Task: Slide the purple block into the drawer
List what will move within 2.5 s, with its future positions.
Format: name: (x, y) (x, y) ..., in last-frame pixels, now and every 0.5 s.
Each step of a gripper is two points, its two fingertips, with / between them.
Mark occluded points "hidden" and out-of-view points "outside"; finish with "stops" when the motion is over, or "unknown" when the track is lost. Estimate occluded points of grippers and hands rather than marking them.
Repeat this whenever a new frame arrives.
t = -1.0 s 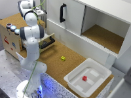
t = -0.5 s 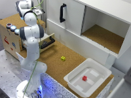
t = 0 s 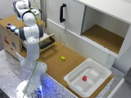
gripper: (28, 21)/(28, 21) (28, 22)/(28, 22) (31, 23)/(30, 23) (33, 24)/(33, 24) (35, 24)/(35, 24) (34, 22)/(33, 23)

